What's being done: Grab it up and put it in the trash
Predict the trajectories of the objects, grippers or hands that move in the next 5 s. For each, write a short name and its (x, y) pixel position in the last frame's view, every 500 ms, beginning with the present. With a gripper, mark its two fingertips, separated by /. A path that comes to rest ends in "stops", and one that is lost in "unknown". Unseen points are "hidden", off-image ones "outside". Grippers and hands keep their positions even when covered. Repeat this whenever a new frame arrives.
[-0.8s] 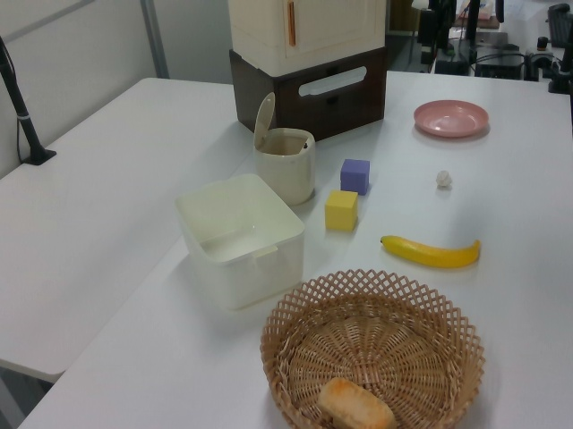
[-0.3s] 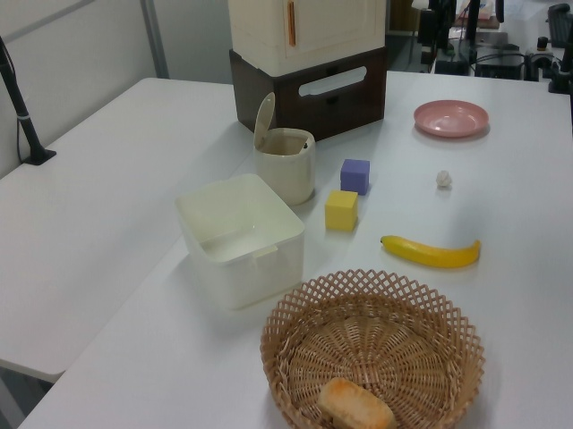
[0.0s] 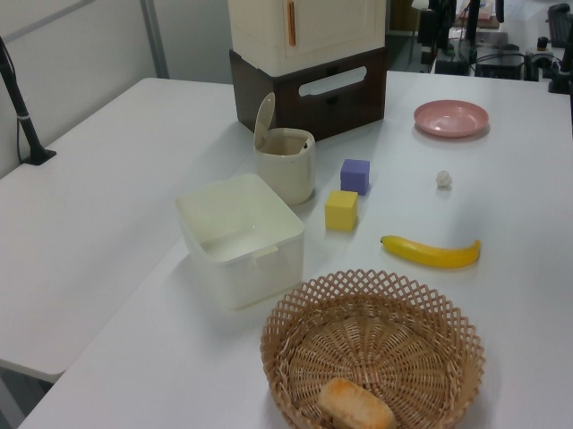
gripper: (441, 49)/(427, 64) (441, 49)/(427, 64) (441, 50)/(427, 64) (440, 50)/(427, 65) (440, 50)/(427, 65) (441, 52)/(427, 67) (452, 66)/(438, 83) (456, 110)/(444, 129) (450, 148)/(439, 168) (451, 158)/(441, 178) (453, 166)/(445, 182)

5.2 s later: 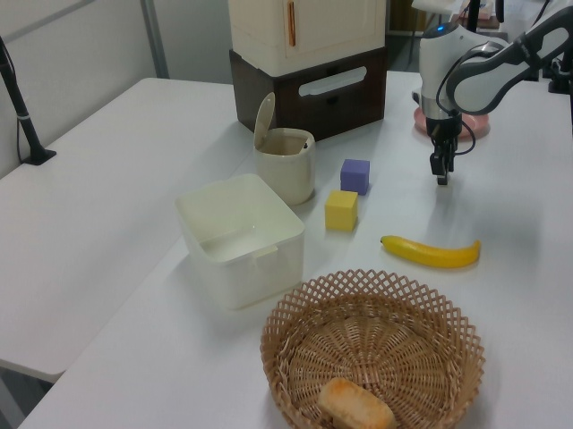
white crumpled paper ball: (443, 179) (440, 172) (414, 130) (379, 109) (327, 115) (301, 122) hidden hidden hidden hidden hidden
gripper: (450, 169)/(443, 183) (444, 171)/(441, 177) (418, 128)/(415, 133) (381, 100)/(379, 106) (326, 111)/(324, 117) (297, 124)/(294, 130) (298, 117)/(289, 133) (307, 120)/(298, 137) (368, 107)/(358, 126) (406, 84)/(394, 105) (427, 76)/(415, 97)

